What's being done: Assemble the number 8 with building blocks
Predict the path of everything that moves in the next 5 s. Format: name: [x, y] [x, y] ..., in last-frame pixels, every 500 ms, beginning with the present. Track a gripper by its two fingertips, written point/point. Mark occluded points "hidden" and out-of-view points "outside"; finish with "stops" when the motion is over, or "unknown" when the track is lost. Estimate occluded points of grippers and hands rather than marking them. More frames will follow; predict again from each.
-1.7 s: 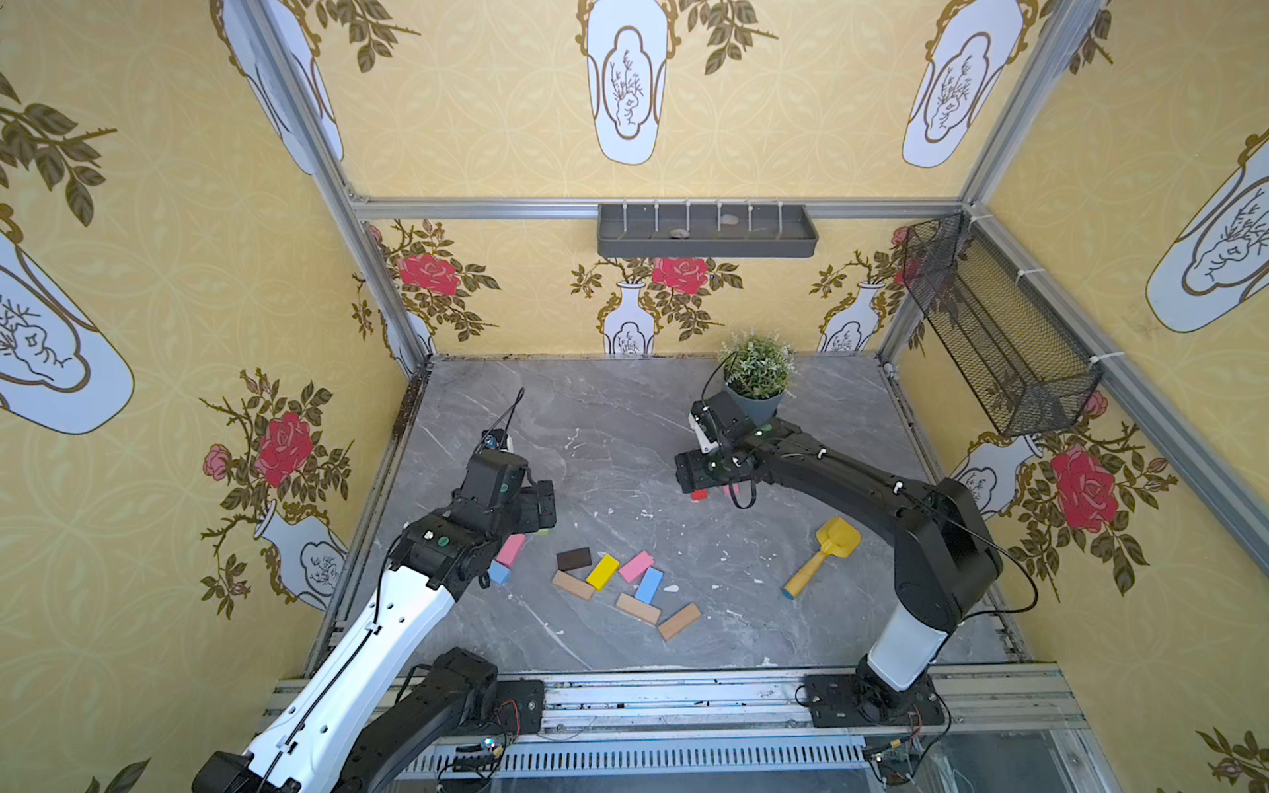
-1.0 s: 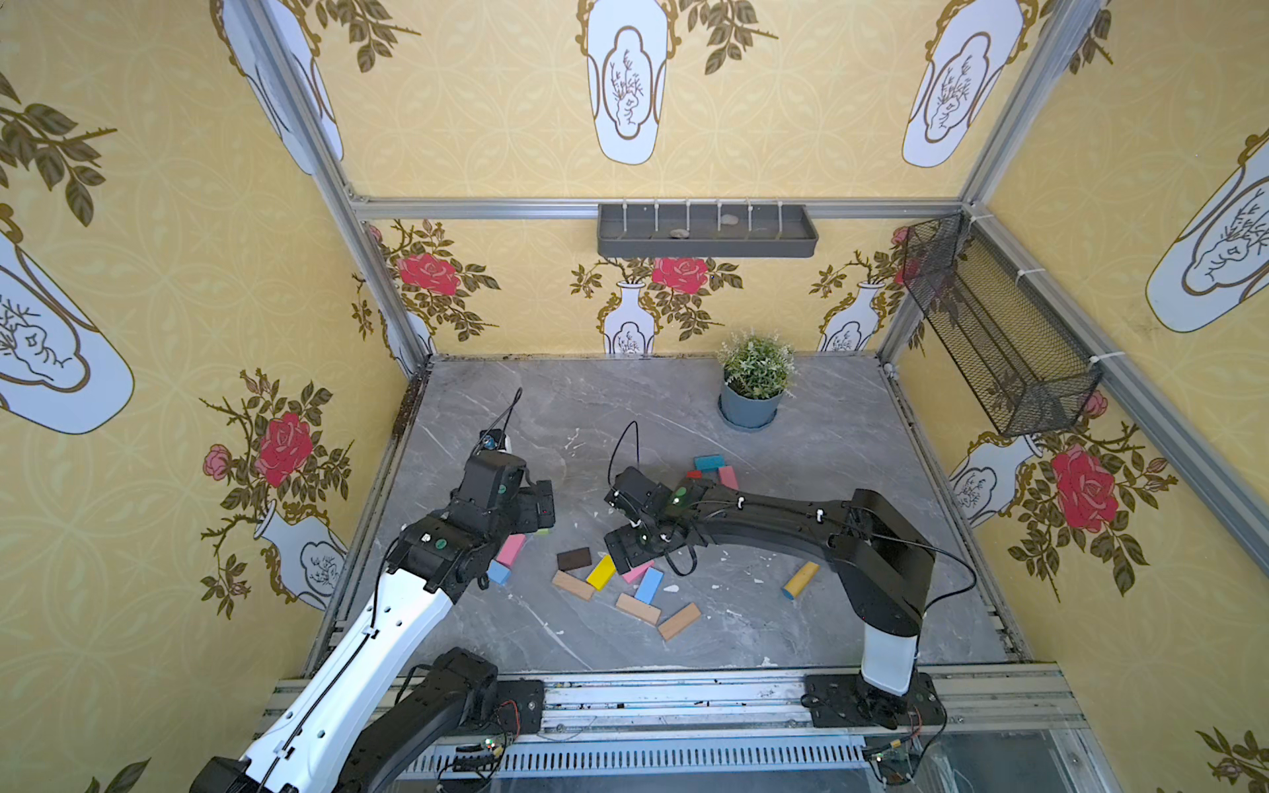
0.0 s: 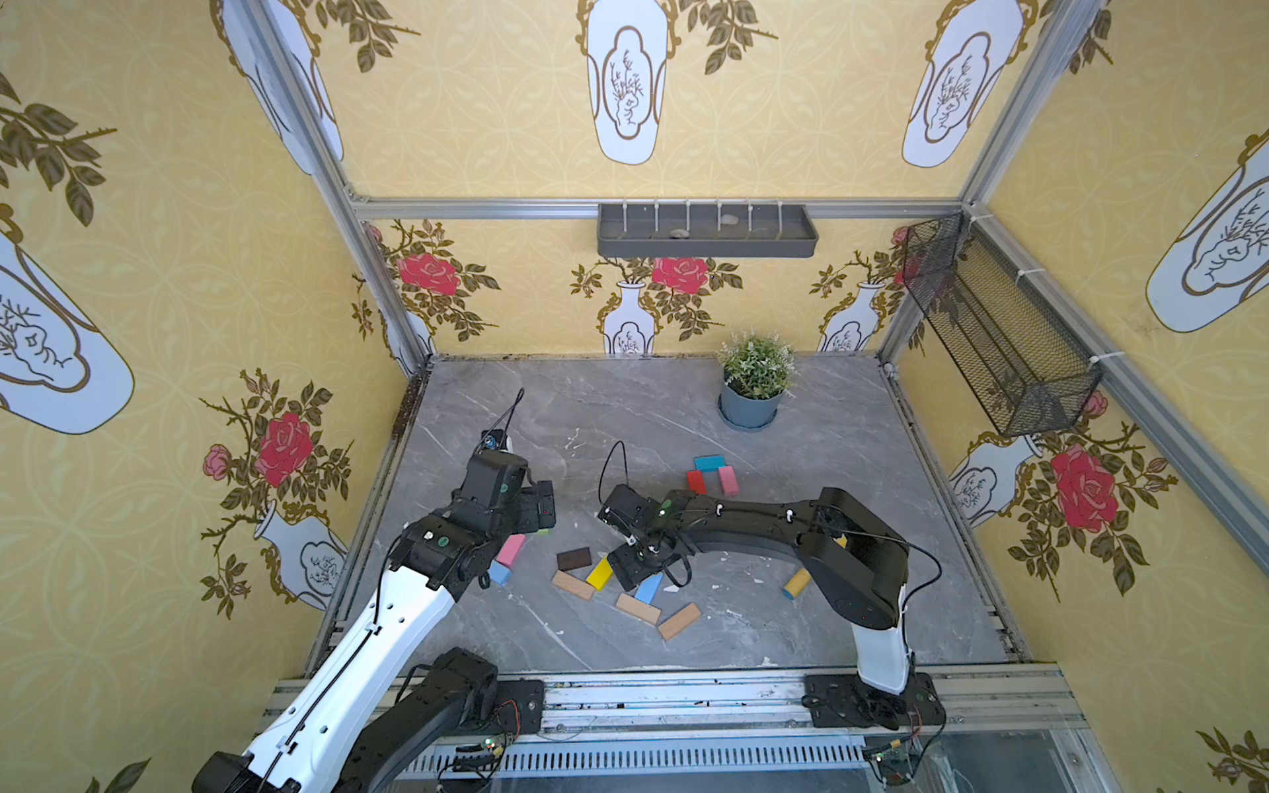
right gripper: [629, 581]/[646, 567] [642, 569]/[659, 556] [654, 556]/[672, 546] [683, 542]/[700, 532] [712, 531]/[716, 513] [712, 524]/[716, 506] [712, 515]/[716, 497] [712, 513]/[716, 495] stops

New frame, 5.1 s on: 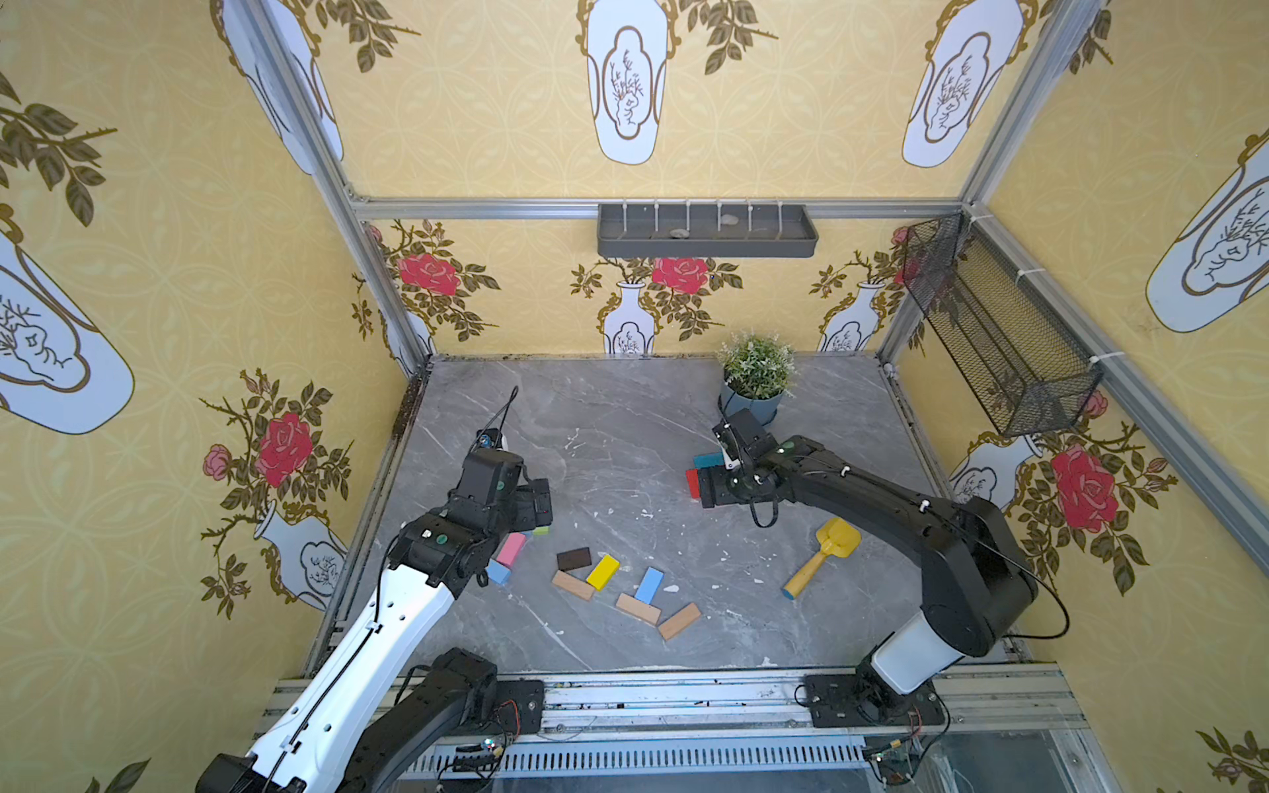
right gripper: [710, 506]/[724, 488] [672, 531]/[698, 519] [625, 581]/[648, 563] [615, 586]/[638, 569] [605, 591]/[627, 575] [602, 592]/[622, 577] [614, 578]/[631, 565] [618, 573]/[638, 560] [614, 579]/[637, 563] [609, 579]/[632, 563] [602, 579]/[625, 565]

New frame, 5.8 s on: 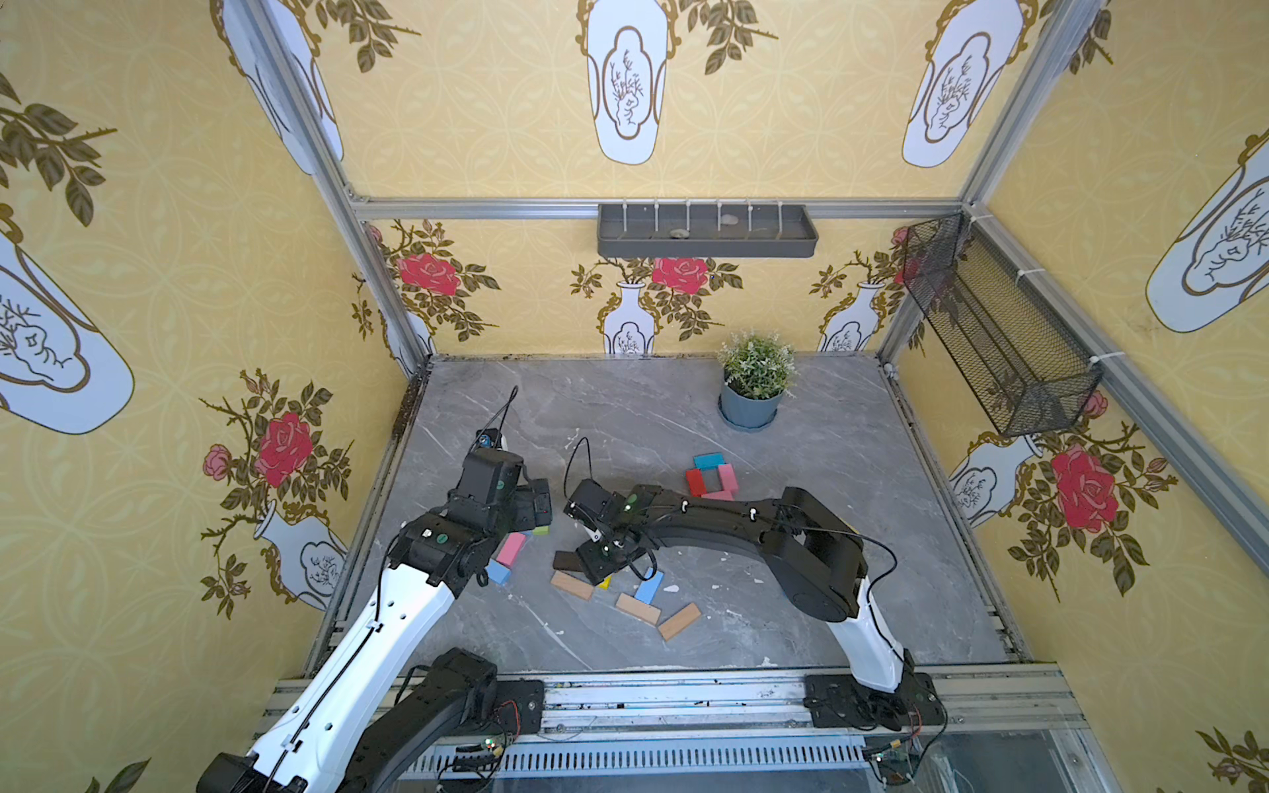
yellow block: [601, 575] [602, 574] [603, 573] [604, 573] [608, 571] [615, 557] [663, 543] [705, 541] stops
right gripper: [591, 579]/[615, 569] [592, 574]/[616, 569] [592, 572]/[616, 569] [592, 574]/[615, 569] [596, 573]/[618, 567] [603, 559]/[625, 553] [651, 545]/[673, 540] [693, 541]/[715, 539] stops

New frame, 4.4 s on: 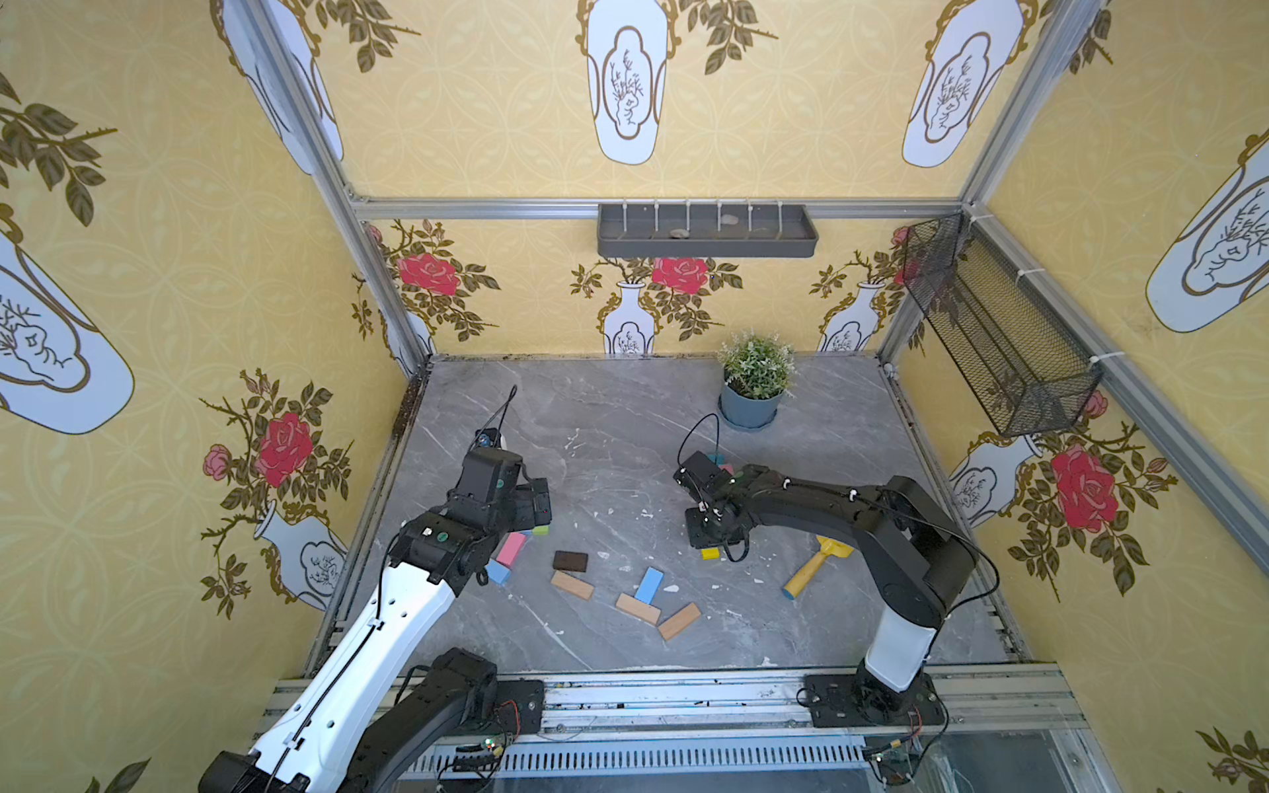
right gripper: [696, 545]/[718, 541] [694, 541]/[716, 539] [695, 536]/[717, 534] [696, 533]/[718, 531] [696, 530]/[718, 528] [696, 529]/[718, 527] [696, 529]/[718, 527] [696, 528]/[718, 526] [696, 527]/[720, 525] [690, 526]/[722, 523] [661, 548]/[696, 547]

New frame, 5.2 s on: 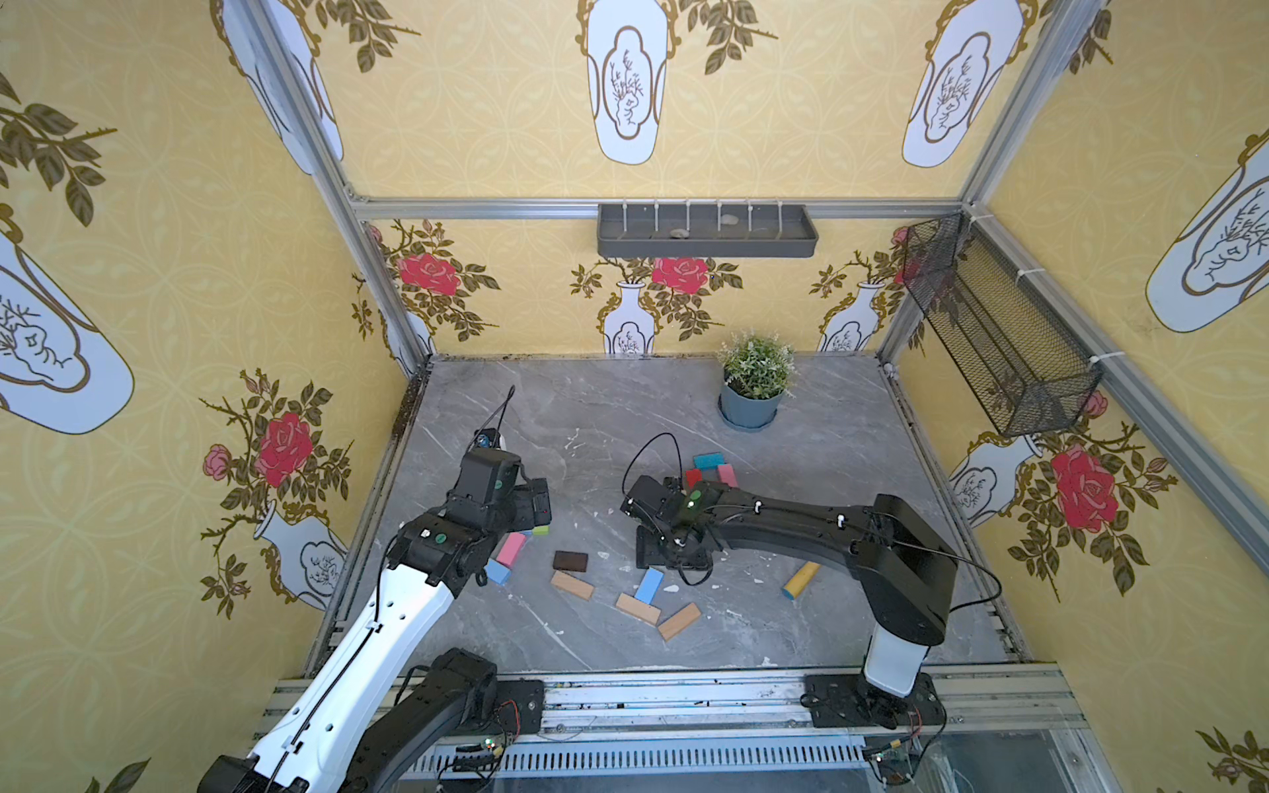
light blue block: [648, 585] [648, 585] [648, 585] [650, 588] [657, 577] [658, 571] [660, 573] [663, 570] [670, 561] [729, 533] [747, 529]
right gripper: [642, 565]/[676, 567] [635, 569]/[670, 574] [634, 574]/[667, 580] [638, 577]/[663, 579] [644, 570]/[667, 567] [642, 569]/[670, 561] [646, 577]/[672, 569] [649, 574]/[672, 568] [657, 565]/[680, 559] [717, 535]/[739, 531] [737, 529]/[759, 527]

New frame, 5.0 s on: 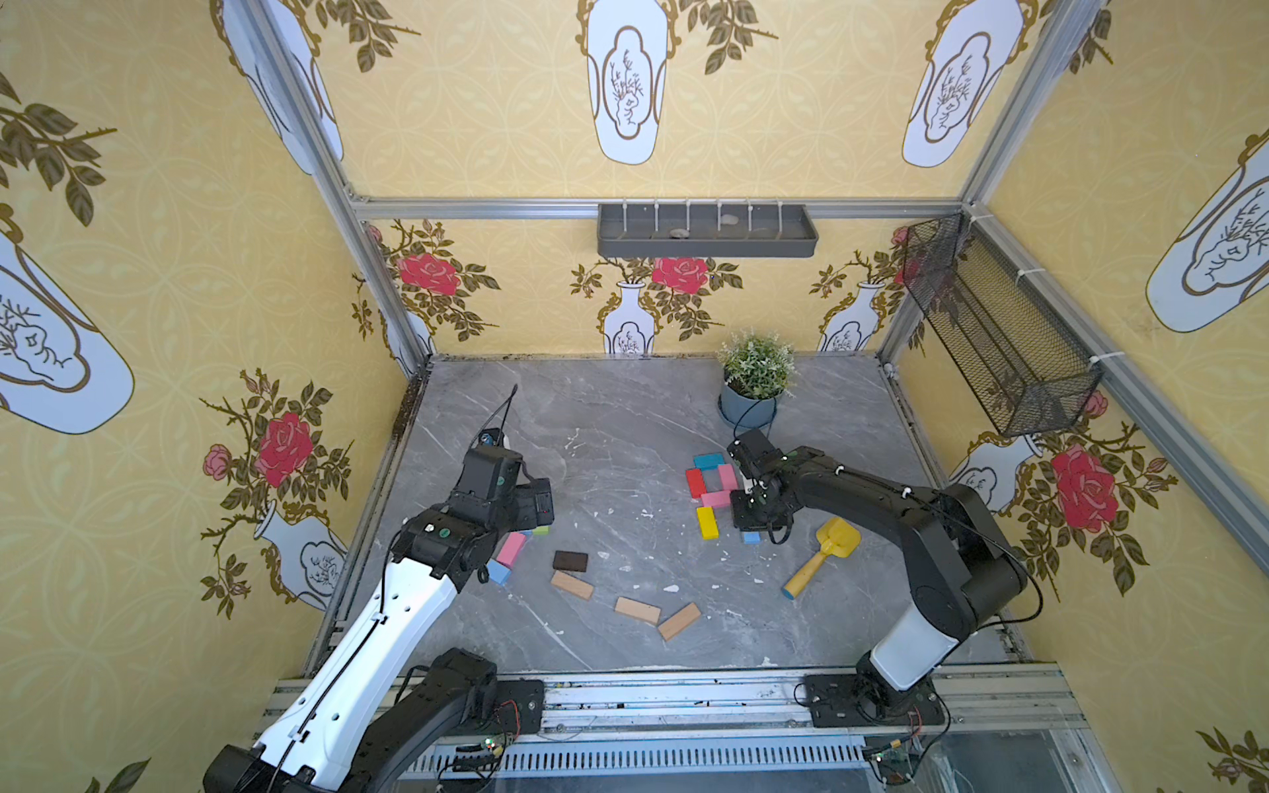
left gripper: [545, 523]/[514, 525] [545, 523]/[514, 525] [545, 523]/[514, 525] [545, 523]/[514, 525] [545, 523]/[514, 525] [545, 523]/[514, 525] [547, 523]/[515, 525] [578, 548]/[543, 546] [588, 558]/[548, 554] [592, 564]/[546, 558] [595, 569]/[545, 561]
right gripper: [738, 529]/[759, 527] [735, 531]/[757, 527] [732, 527]/[754, 525] [732, 525]/[754, 523] [730, 524]/[754, 522] [730, 522]/[754, 520] [728, 516]/[757, 514] [739, 506]/[772, 505] [743, 507]/[778, 507] stops

